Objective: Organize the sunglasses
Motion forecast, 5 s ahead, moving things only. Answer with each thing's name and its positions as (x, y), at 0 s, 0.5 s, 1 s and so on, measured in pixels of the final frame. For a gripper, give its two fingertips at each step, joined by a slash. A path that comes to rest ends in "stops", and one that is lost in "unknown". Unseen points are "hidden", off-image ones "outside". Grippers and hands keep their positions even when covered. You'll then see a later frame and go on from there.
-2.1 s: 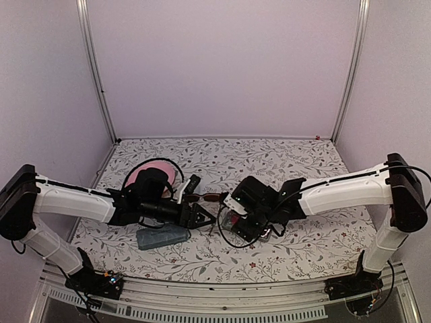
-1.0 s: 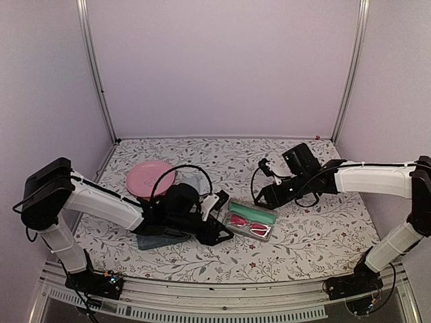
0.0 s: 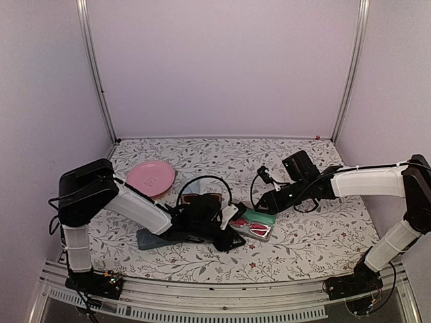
grey-brown glasses case: (249, 221) (249, 221) (249, 223) (248, 225) (247, 226) (247, 225) (245, 223) (251, 215) (275, 201) stops
blue glasses case with green lining: (162, 236) (162, 236) (162, 236) (162, 236) (162, 236) (162, 236) (162, 236) (162, 236) (162, 236) (163, 236) (169, 244)
robot's left gripper: (239, 238)/(244, 243) (242, 235)/(247, 240) (240, 234)/(245, 239) (238, 234)/(244, 238) (239, 234)/(244, 239) (229, 233)/(237, 241) (209, 201)/(223, 215) (172, 194)/(190, 203) (143, 213)/(162, 215) (156, 223)/(172, 225) (168, 237)/(184, 243)
robot's right gripper: (255, 209)/(262, 206) (256, 210)/(262, 208) (252, 215)/(257, 213) (250, 218)/(255, 216) (252, 229)/(257, 226) (257, 223)/(276, 215) (249, 239)/(270, 224) (256, 230)/(271, 219) (270, 214)/(291, 205) (263, 208)/(286, 198) (258, 214)/(280, 202)

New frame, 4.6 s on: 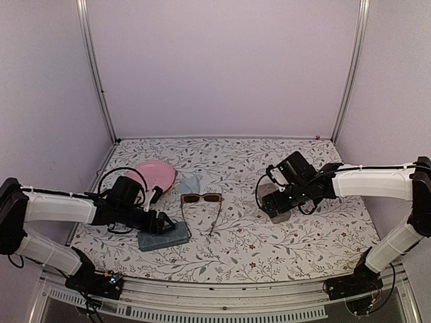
blue glasses case with green lining: (163, 236) (172, 248) (173, 249) (174, 251) (200, 234) (210, 223) (212, 216) (212, 217) (212, 218) (213, 222) (213, 225)
robot's left gripper: (160, 225)/(175, 227) (168, 240)/(185, 248) (165, 246)/(183, 259) (167, 249)/(183, 261) (192, 233)/(205, 246) (205, 215)/(215, 226) (210, 213)/(216, 225) (212, 214)/(217, 227) (212, 216)/(216, 229) (213, 218)/(215, 230) (210, 220)/(212, 231)
robot's right gripper: (263, 209)/(286, 198) (256, 216)/(278, 204) (251, 222)/(273, 210) (249, 221)/(271, 210) (236, 216)/(251, 203) (238, 214)/(248, 198) (233, 214)/(240, 198) (228, 215)/(230, 202) (229, 214)/(230, 205) (231, 218)/(231, 207) (233, 223)/(235, 210)

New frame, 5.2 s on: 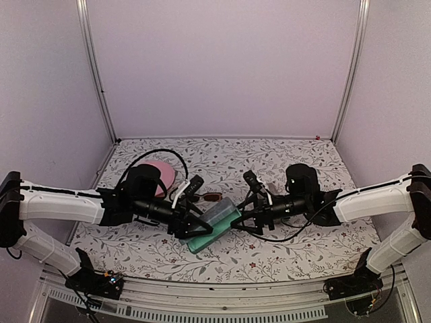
blue glasses case with green lining: (213, 225) (214, 227) (215, 229) (216, 238) (217, 248) (218, 253) (220, 256) (228, 261) (237, 273) (240, 279) (240, 276)
robot's left gripper: (209, 220)/(212, 231) (210, 218)/(211, 229) (210, 220)/(211, 231) (217, 227)/(218, 236) (217, 238)/(217, 244) (220, 240)/(220, 244) (220, 244)/(220, 246) (222, 239)/(221, 240) (214, 221)/(215, 226) (207, 215)/(215, 221) (205, 216)/(214, 223)
robot's right gripper: (233, 224)/(236, 211) (237, 231)/(243, 220) (241, 235)/(245, 222) (246, 229)/(253, 211) (244, 240)/(248, 221) (235, 241)/(236, 228) (235, 242)/(236, 233) (241, 241)/(243, 233) (250, 242)/(253, 235) (250, 264)/(260, 250) (257, 273)/(261, 268)

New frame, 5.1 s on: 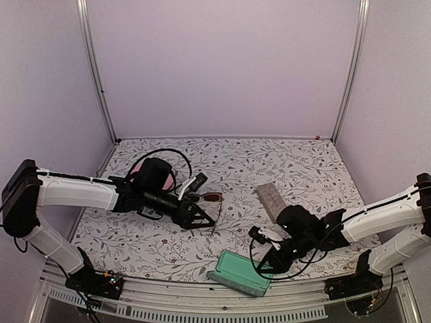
blue glasses case with green lining: (240, 274) (240, 240) (250, 224) (252, 220) (256, 217) (256, 216) (251, 222) stops
robot's left gripper: (205, 217)/(213, 224) (201, 213)/(212, 221) (192, 205)/(205, 213) (189, 204)/(203, 211) (187, 207)/(201, 214) (187, 207)/(200, 214) (184, 204)/(198, 210) (177, 203)/(193, 208) (174, 211)/(188, 214) (180, 210)/(189, 211) (180, 209)/(185, 210)
robot's right gripper: (257, 270)/(260, 267) (259, 237)/(262, 234) (268, 218)/(270, 214) (268, 214)/(270, 210) (272, 208)/(274, 204) (275, 203)/(276, 199) (264, 216)/(266, 212) (261, 222)/(269, 207) (259, 211)/(274, 191) (257, 217)/(272, 197) (256, 217)/(273, 197)

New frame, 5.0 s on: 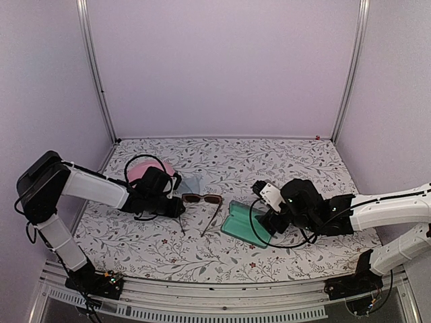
brown sunglasses: (200, 207) (196, 212) (194, 216) (192, 220) (191, 222) (189, 223) (182, 223) (173, 223) stops
robot's left gripper: (180, 209)/(184, 210) (178, 209)/(178, 209) (182, 213)/(183, 213) (187, 218)/(187, 218) (189, 221)/(189, 222) (183, 221)/(183, 221) (161, 215)/(161, 216) (148, 216)/(153, 217) (142, 203)/(159, 207) (164, 185)/(179, 189) (184, 186)/(196, 189)
robot's right gripper: (256, 217)/(273, 197) (254, 213)/(273, 191) (222, 219)/(238, 191) (205, 251)/(209, 221) (210, 248)/(211, 230) (208, 254)/(211, 224) (213, 251)/(218, 221) (215, 245)/(223, 215) (219, 228)/(235, 198) (233, 209)/(256, 187) (238, 213)/(262, 192)

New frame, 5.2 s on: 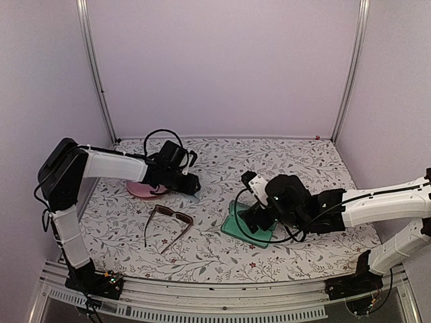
blue glasses case with green lining: (249, 224) (249, 224) (249, 224) (249, 224) (249, 224) (249, 224) (249, 224) (248, 223) (246, 218) (244, 215) (242, 216)
light blue cleaning cloth: (189, 187) hidden hidden hidden hidden (218, 204) (233, 250) (223, 269) (220, 264) (217, 260) (215, 260)
robot's left gripper: (189, 186)/(200, 188) (196, 194)/(204, 198) (196, 199)/(202, 202) (197, 200)/(197, 200) (198, 184)/(198, 184) (212, 183)/(212, 183) (239, 240)/(239, 240) (200, 259)/(200, 259) (199, 249)/(199, 249) stops
robot's right gripper: (239, 213)/(262, 193) (241, 213)/(264, 193) (239, 213)/(263, 193) (239, 213)/(263, 194) (243, 208)/(267, 191) (252, 198)/(276, 185) (273, 191)/(296, 183) (263, 221)/(283, 213) (244, 267)/(259, 256) (236, 270)/(251, 262) (231, 271)/(241, 265)

